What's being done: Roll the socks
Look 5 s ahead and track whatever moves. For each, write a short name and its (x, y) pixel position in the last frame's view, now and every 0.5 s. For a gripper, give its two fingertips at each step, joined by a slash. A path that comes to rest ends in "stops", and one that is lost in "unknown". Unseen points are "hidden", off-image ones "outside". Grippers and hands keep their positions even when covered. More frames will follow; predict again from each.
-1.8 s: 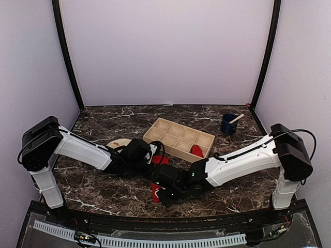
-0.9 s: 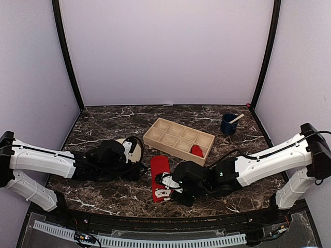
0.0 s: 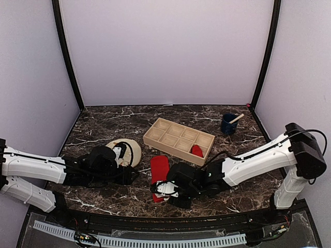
robot's left gripper: (127, 173)/(139, 174) (126, 174)/(138, 176) (125, 174)/(137, 176) (130, 177)/(141, 181) (136, 182)/(146, 188) (140, 191)/(149, 198) (145, 193)/(153, 200) (146, 194)/(152, 199) (147, 191)/(153, 197) (150, 195)/(154, 200) (152, 198)/(154, 199)
robot's right gripper: (169, 202)/(170, 193) (170, 202)/(171, 196) (169, 200)/(169, 199) (165, 198)/(165, 198) (164, 195)/(164, 195) (165, 197)/(165, 197) stops

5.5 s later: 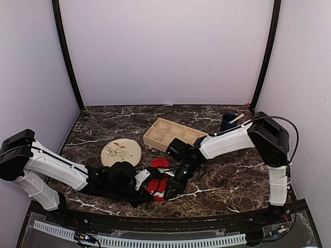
red sock with white pattern: (159, 179) (156, 180) (156, 180) (156, 179) (155, 179) (154, 180) (154, 180) (153, 180) (152, 180) stops
robot's left gripper: (153, 199)/(153, 199) (154, 200)/(154, 200) (153, 197)/(153, 197) (154, 198)/(154, 198) (152, 199)/(152, 199) (151, 200)/(151, 200) (150, 202)/(151, 202) (150, 202)/(151, 201) (150, 202)/(150, 202) (148, 202)/(151, 201) (145, 194)/(151, 192)
robot's right gripper: (165, 199)/(165, 198) (167, 198)/(168, 196) (173, 193)/(174, 191) (173, 194)/(175, 190) (172, 196)/(173, 191) (163, 206)/(163, 199) (164, 205)/(163, 198) (162, 205)/(162, 198) (161, 203)/(161, 200) (159, 200)/(159, 200) (159, 200)/(159, 200)

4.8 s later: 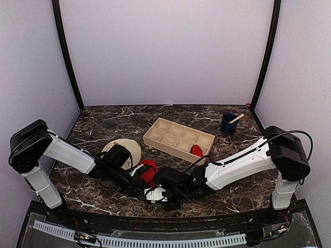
red sock with white pattern: (149, 178) (152, 182) (154, 185) stops
robot's left gripper: (146, 197)/(152, 195) (139, 186)/(145, 186) (139, 191)/(143, 193) (141, 193)/(144, 197) (149, 201)/(152, 207) (152, 201)/(154, 208) (153, 200)/(156, 206) (155, 205)/(155, 206) (155, 207)/(155, 207) (154, 206)/(154, 206) (153, 202)/(154, 202)
robot's right gripper: (159, 200)/(159, 199) (161, 204)/(161, 203) (164, 205)/(164, 204) (164, 204)/(164, 204) (163, 205)/(163, 204) (163, 205)/(163, 205) (163, 205)/(163, 205) (163, 205)/(163, 204) (163, 205)/(164, 204) (168, 199)/(169, 197) (172, 192)/(173, 190)

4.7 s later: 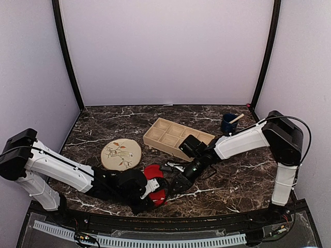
red sock with white pattern: (155, 185) (155, 186) (155, 188) (155, 190) (155, 190) (156, 190) (158, 190) (159, 190) (159, 189) (160, 189) (163, 192)
robot's left gripper: (153, 203)/(153, 204) (155, 201)/(155, 202) (153, 204)/(153, 204) (152, 208)/(152, 208) (152, 209)/(152, 209) (151, 209)/(151, 209) (151, 209)/(151, 209) (147, 195)/(151, 197) (142, 189)/(147, 192) (147, 194)/(151, 200) (151, 197)/(154, 204)
robot's right gripper: (170, 194)/(171, 193) (175, 190)/(176, 188) (175, 196)/(177, 192) (167, 208)/(168, 199) (163, 214)/(162, 206) (162, 212)/(162, 204) (161, 209)/(161, 208) (162, 208)/(162, 207) (163, 204)/(163, 203) (166, 206)/(166, 205) (168, 208)/(168, 207)

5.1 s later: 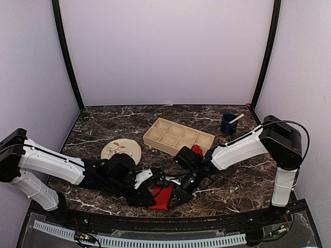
robot's left gripper: (152, 198)/(155, 204) (156, 205)/(158, 211) (157, 209)/(158, 213) (160, 212)/(160, 213) (161, 213)/(161, 213) (158, 211)/(158, 211) stops
robot's right gripper: (168, 208)/(168, 207) (170, 209)/(171, 209) (171, 210)/(171, 210) (171, 210)/(172, 210) (174, 209)/(175, 207) (180, 205)/(181, 203) (183, 200)/(185, 196) (177, 211)/(179, 202) (172, 215)/(172, 206) (171, 215)/(171, 205) (170, 214)/(170, 208)

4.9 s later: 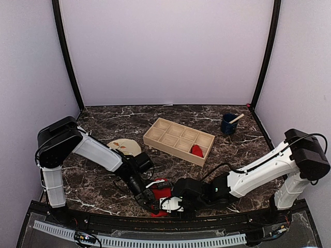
red sock with white pattern: (161, 197) (160, 198) (160, 196) (162, 193) (164, 190) (167, 190) stops
robot's left gripper: (157, 213)/(157, 213) (156, 213)/(157, 213) (153, 203)/(154, 203) (150, 197)/(152, 198) (150, 192)/(153, 194) (156, 188)/(159, 194) (157, 196)/(159, 204) (160, 202)/(161, 209) (160, 204)/(161, 206) stops
robot's right gripper: (171, 214)/(170, 207) (170, 213)/(170, 211) (169, 213)/(169, 212) (169, 208)/(169, 207) (172, 206)/(173, 206) (175, 205)/(175, 205) (176, 206)/(176, 206) (176, 206)/(176, 206) (176, 206)/(176, 206) (176, 207)/(177, 205) (182, 203)/(183, 201)

